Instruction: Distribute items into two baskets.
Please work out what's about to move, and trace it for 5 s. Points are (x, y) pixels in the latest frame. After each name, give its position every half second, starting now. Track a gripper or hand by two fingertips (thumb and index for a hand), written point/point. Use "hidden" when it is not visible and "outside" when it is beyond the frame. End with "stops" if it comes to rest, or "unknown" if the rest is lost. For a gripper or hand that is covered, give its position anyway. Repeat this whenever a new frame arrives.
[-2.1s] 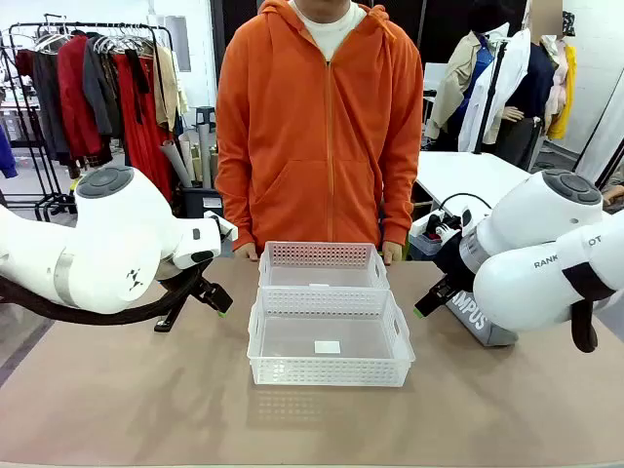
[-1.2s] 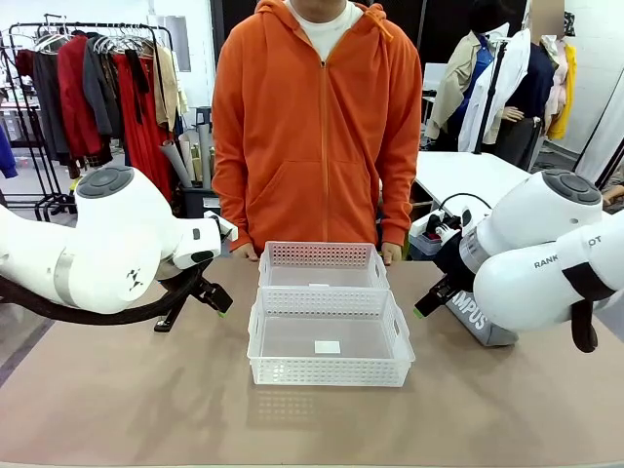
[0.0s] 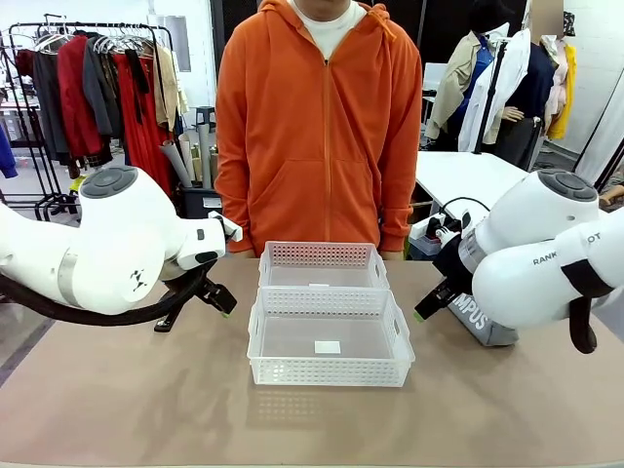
robot's left gripper: (228, 313)/(195, 294) (249, 308)/(216, 291) (249, 313)/(217, 295) (249, 313)/(216, 295) (247, 321)/(215, 302) (225, 309)/(199, 292) (237, 273)/(210, 276) (240, 275)/(213, 278) (261, 271)/(232, 284) (262, 206)/(242, 245) (242, 171)/(231, 216)
robot's right gripper: (446, 298)/(418, 317) (439, 292)/(406, 304) (436, 289)/(402, 299) (436, 290)/(402, 300) (432, 293)/(398, 301) (419, 277)/(386, 272) (408, 258)/(380, 239) (407, 260)/(379, 241) (381, 248)/(358, 214) (381, 205)/(372, 159) (408, 191)/(408, 143)

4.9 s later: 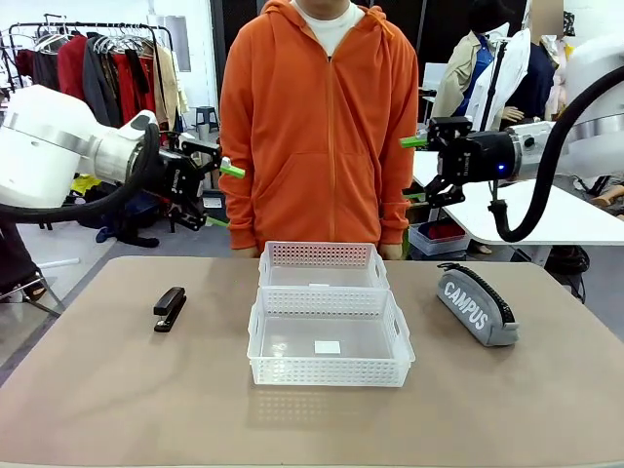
hand on the right: (382, 260)/(390, 267) (381, 260)/(389, 267) (380, 260)/(388, 267) (379, 260)/(387, 267) (378, 260)/(386, 267) (378, 260)/(386, 267) (378, 259)/(386, 266) (382, 251)/(391, 259) (394, 236)/(413, 250) (407, 221)/(435, 241) (412, 216)/(444, 240)
robot's left gripper: (243, 178)/(230, 221) (242, 166)/(233, 212) (235, 134)/(231, 184) (218, 101)/(221, 152) stops
robot's right gripper: (402, 192)/(402, 144) (412, 190)/(413, 143) (421, 168)/(430, 117) (433, 150)/(446, 97) (430, 154)/(443, 101) stops

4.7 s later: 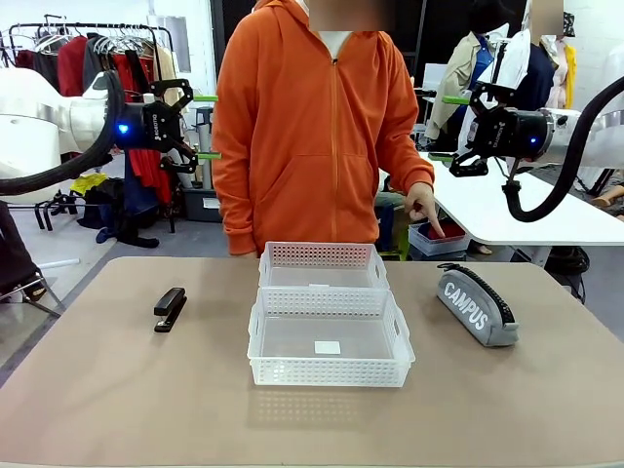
hand on the right: (411, 214)/(444, 237) (412, 218)/(444, 241) (411, 220)/(442, 244) (403, 219)/(434, 243) stops
robot's right gripper: (431, 154)/(443, 101) (431, 154)/(443, 101) (442, 169)/(437, 120) (479, 186)/(450, 154) (511, 197)/(473, 179) (511, 197)/(472, 179) (520, 201)/(477, 196) (515, 213)/(473, 218) (504, 244)/(464, 241) (497, 270)/(460, 268) (495, 273)/(458, 271)

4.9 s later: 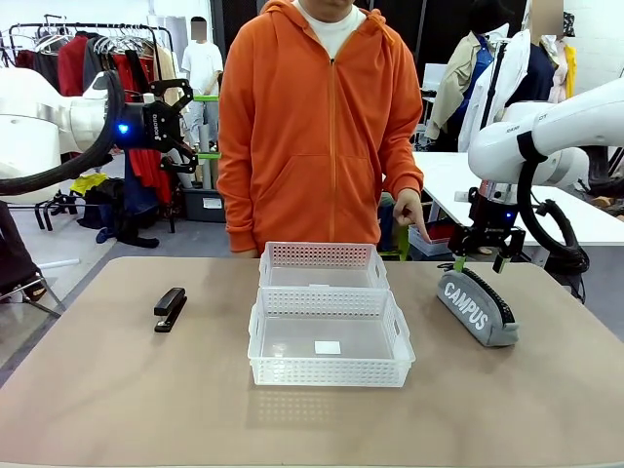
gray CAMPUS pencil case: (478, 306) (478, 306) (478, 306) (479, 307) (481, 306) (485, 294) (493, 264) (499, 222) (502, 185) (504, 168) (505, 167)
hand on the right: (400, 220)/(430, 243) (400, 221)/(430, 243) (400, 221)/(430, 243) (400, 220)/(429, 243) (400, 220)/(429, 242) (400, 218)/(429, 240) (400, 215)/(430, 237) (402, 212)/(433, 233) (405, 210)/(439, 231) stops
robot's right gripper: (495, 273)/(458, 271) (498, 288)/(461, 285) (494, 296)/(460, 294) (483, 296)/(468, 295) (478, 294)/(475, 294) (482, 284)/(478, 283) (492, 250)/(488, 250) (497, 212)/(493, 212) (503, 170)/(499, 170) (505, 153)/(502, 152) (506, 154)/(502, 153)

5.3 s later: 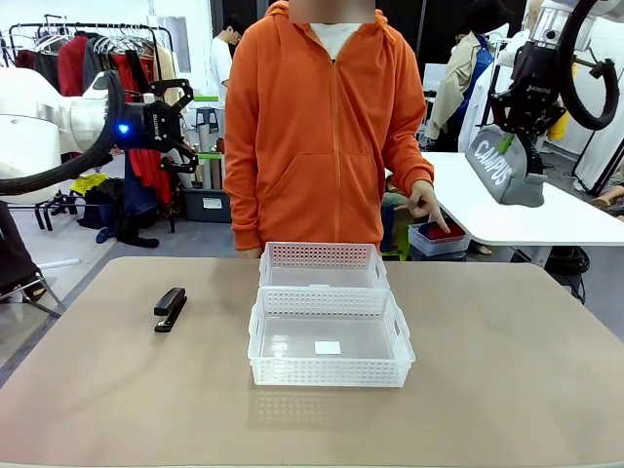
hand on the left: (262, 259)/(253, 268) (262, 260)/(253, 268) (261, 260)/(252, 268) (260, 260)/(251, 268) (258, 260)/(250, 268) (256, 260)/(247, 268) stops
hand on the right: (413, 212)/(449, 232) (412, 214)/(447, 234) (411, 213)/(446, 233) (405, 213)/(436, 234) (376, 209)/(395, 232) (358, 208)/(369, 232) (359, 208)/(369, 232) (365, 206)/(376, 230) (359, 207)/(370, 231) (352, 209)/(361, 233) (355, 210)/(364, 233)

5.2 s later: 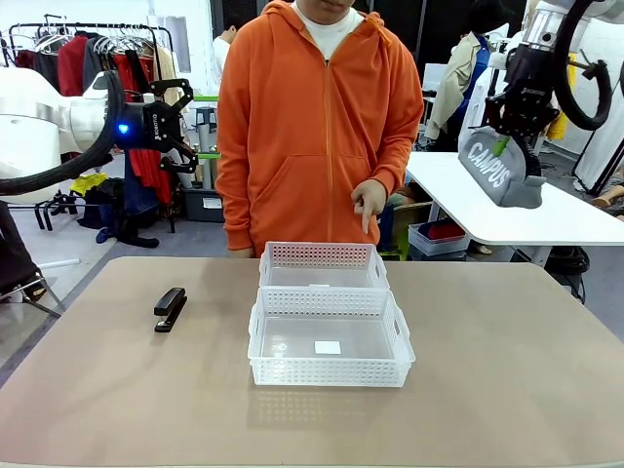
gray CAMPUS pencil case: (500, 169) (474, 163) (448, 156) (429, 159) (413, 167) (384, 190) (376, 194) stops
hand on the left: (253, 260)/(245, 268) (258, 245)/(251, 257) (262, 230)/(257, 246) (283, 187)/(274, 184) (314, 124)/(298, 89) (319, 144)/(303, 96) (313, 147)/(298, 100) (309, 151)/(294, 106) (310, 149)/(295, 103) (310, 152)/(295, 107) (310, 156)/(294, 111)
hand on the right: (357, 210)/(366, 233) (357, 209)/(365, 232) (357, 209)/(365, 231) (363, 209)/(366, 231) (372, 209)/(369, 230) (380, 244)/(385, 252) (376, 246)/(381, 254) (378, 251)/(384, 260) (380, 258)/(388, 265) stops
robot's right gripper: (501, 156)/(497, 155) (462, 151)/(459, 150) (434, 144)/(433, 144) (434, 144)/(432, 145) (411, 157)/(410, 157) (381, 181)/(381, 182) (374, 184)/(374, 185) stops

